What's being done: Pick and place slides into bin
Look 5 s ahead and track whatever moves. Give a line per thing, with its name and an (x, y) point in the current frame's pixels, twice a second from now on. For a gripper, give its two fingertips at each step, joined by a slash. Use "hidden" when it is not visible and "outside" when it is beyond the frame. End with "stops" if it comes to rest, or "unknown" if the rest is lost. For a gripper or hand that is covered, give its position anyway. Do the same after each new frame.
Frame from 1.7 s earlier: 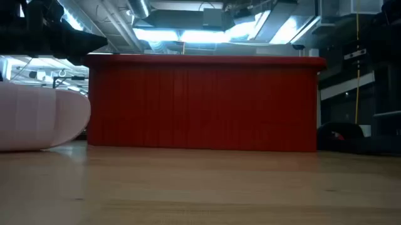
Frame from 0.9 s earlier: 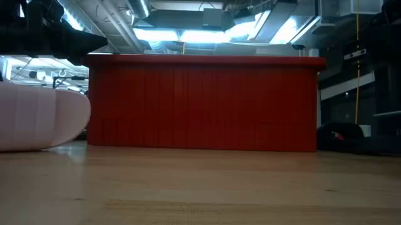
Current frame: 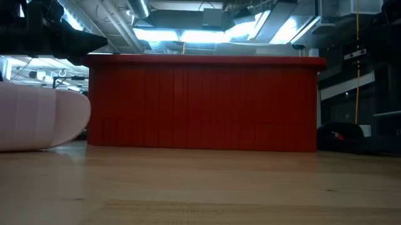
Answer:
robot's left gripper: (107, 43)/(107, 42) (107, 43)/(107, 42) (107, 43)/(107, 42) (107, 43)/(107, 43) (107, 43)/(107, 43) (106, 36)/(106, 36) (96, 18)/(96, 18) (90, 14)/(90, 13) (89, 5)/(89, 5) (108, 4)/(108, 4) outside
robot's right gripper: (357, 35)/(356, 35) (357, 35)/(356, 35) (357, 35)/(356, 35) (357, 35)/(356, 35) (356, 35)/(355, 35) (353, 19)/(352, 19) (348, 16)/(348, 16) (342, 16)/(341, 17) outside outside outside

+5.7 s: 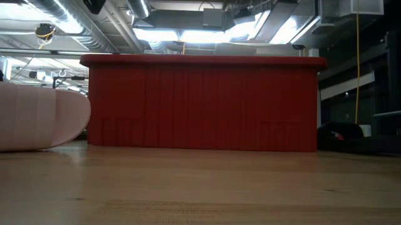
robot's left gripper: outside outside outside outside outside outside outside outside outside (28, 4)/outside outside

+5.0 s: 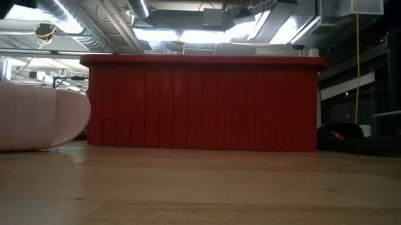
pink slide sandal: (39, 116) (39, 116) (39, 116) (39, 116) (39, 116) (39, 116) (40, 112) (43, 84) (50, 33) (68, 4) (102, 5)
robot's left gripper: outside outside outside outside outside outside outside outside outside (21, 2)/outside (93, 4)/outside

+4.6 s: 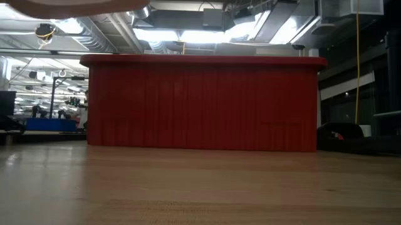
pink slide sandal: (72, 6) (110, 4) (146, 4) hidden hidden hidden hidden hidden hidden hidden (219, 4)
robot's left gripper: (43, 4)/outside (102, 2)/outside (141, 0)/outside outside outside outside outside outside outside outside outside

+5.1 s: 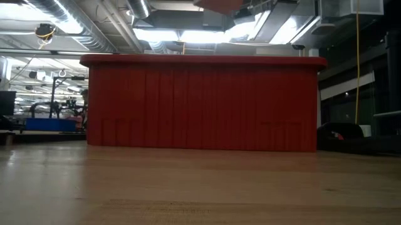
pink slide sandal: (219, 4) (229, 17) (239, 31) hidden hidden hidden hidden hidden hidden hidden hidden
robot's left gripper: outside outside outside outside outside outside outside stops
robot's right gripper: outside outside (239, 12)/(239, 12) (242, 23)/(243, 23) (245, 50)/(245, 50) (251, 71)/(251, 70) (253, 88)/(253, 87) (257, 98)/(257, 98) (256, 100)/(256, 100) (257, 102)/(257, 102) (254, 110)/(254, 110)

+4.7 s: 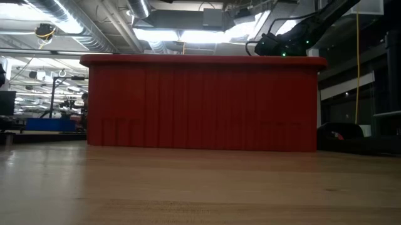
robot's left gripper: (172, 0)/outside (172, 0)/outside (172, 0)/outside (172, 0)/outside (172, 0)/outside (172, 0)/outside (172, 0)/outside (172, 1)/outside outside outside outside
robot's right gripper: (257, 103)/(257, 103) (254, 110)/(254, 110) (256, 112)/(256, 111) (257, 113)/(257, 112) (258, 115)/(258, 114) (258, 116)/(257, 113) (252, 106)/(252, 102) (248, 73)/(248, 71) (255, 23)/(255, 23) (272, 9)/(272, 9) outside

